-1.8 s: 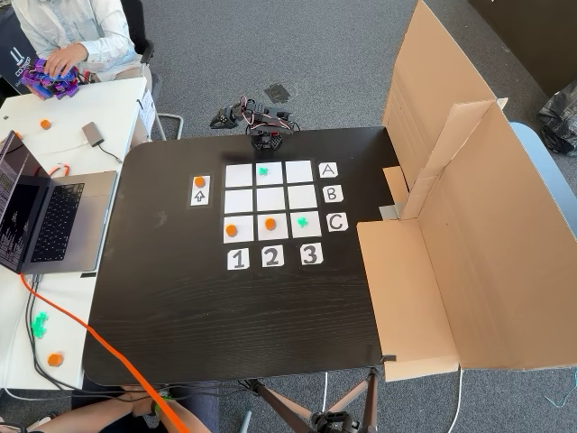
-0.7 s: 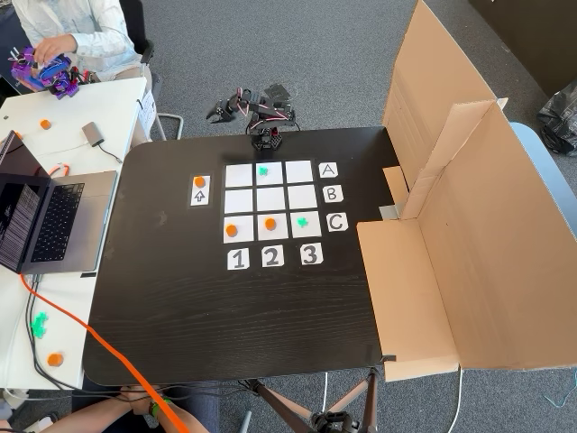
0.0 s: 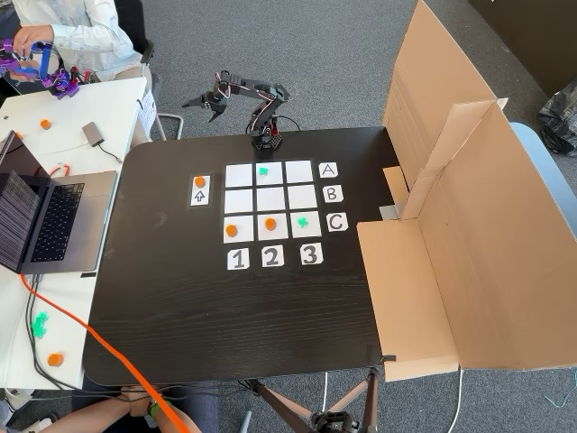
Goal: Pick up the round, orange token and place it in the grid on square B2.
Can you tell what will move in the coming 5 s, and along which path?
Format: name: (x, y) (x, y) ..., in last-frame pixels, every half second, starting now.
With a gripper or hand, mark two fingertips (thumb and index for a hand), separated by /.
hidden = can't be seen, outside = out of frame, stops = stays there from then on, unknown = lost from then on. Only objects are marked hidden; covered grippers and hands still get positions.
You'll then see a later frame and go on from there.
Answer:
round orange token: (199, 181) (199, 181) (199, 181) (199, 181) (199, 181) (199, 181) (199, 181) (199, 181) (199, 181) (193, 174) (180, 154)
black robot gripper: (182, 106)/(209, 122) (177, 127)/(206, 135) (172, 147)/(204, 149) (176, 165)/(206, 161) (180, 183)/(209, 173) (179, 188)/(207, 178) (177, 190)/(206, 181) (186, 188)/(205, 181) (194, 185)/(205, 181) (187, 178)/(198, 174) (174, 158)/(185, 154)
human hand on the left: (20, 69)/(11, 77) (17, 74)/(10, 86) (14, 78)/(9, 95) (14, 87)/(10, 104) (13, 97)/(11, 114) (12, 98)/(10, 117) (11, 97)/(9, 118) (11, 98)/(10, 119) (12, 98)/(11, 118) (7, 93)/(4, 110) (6, 83)/(1, 97)
human hand on the right: (23, 44)/(14, 54) (17, 51)/(8, 59) (11, 59)/(1, 63) (11, 67)/(1, 71) (11, 75)/(1, 79) (11, 81)/(0, 82) (11, 85)/(0, 85) (11, 85)/(0, 85) (11, 84)/(0, 84) (9, 75)/(0, 75) (11, 64)/(2, 66)

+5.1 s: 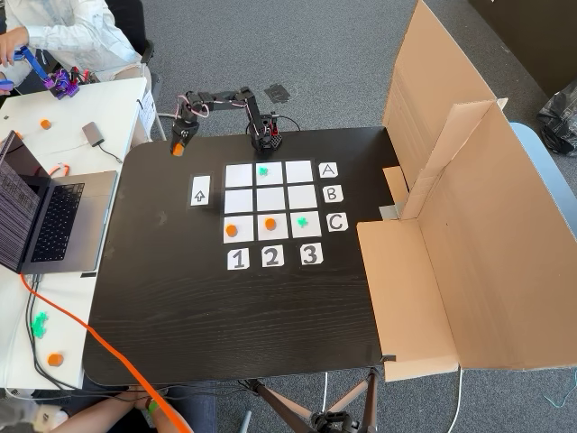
round orange token: (178, 150) (199, 160) (252, 176) (260, 183) (267, 190) (271, 194) stops
black robot gripper: (171, 153)/(182, 150) (193, 162)/(204, 159) (253, 182)/(253, 172) (262, 192)/(260, 180) (270, 201)/(266, 187) (259, 187)/(255, 176) (218, 140)/(218, 137) (197, 114)/(200, 116) (207, 120)/(209, 122) stops
human hand on the left: (5, 81)/(1, 94) (12, 86)/(8, 100) (30, 88)/(36, 103) (33, 91)/(40, 106) (37, 95)/(44, 110) (34, 91)/(41, 107) (20, 77)/(27, 94) (26, 60)/(33, 74) (59, 41)/(69, 45) (52, 20)/(59, 20) (46, 3)/(51, 0)
human hand on the right: (12, 61)/(3, 64) (18, 56)/(7, 60) (29, 56)/(18, 54) (33, 60)/(21, 60) (36, 64)/(24, 66) (40, 64)/(28, 68) (43, 59)/(32, 65) (48, 50)/(39, 58) (57, 38)/(50, 46) (82, 55)/(78, 64) (103, 69)/(101, 78)

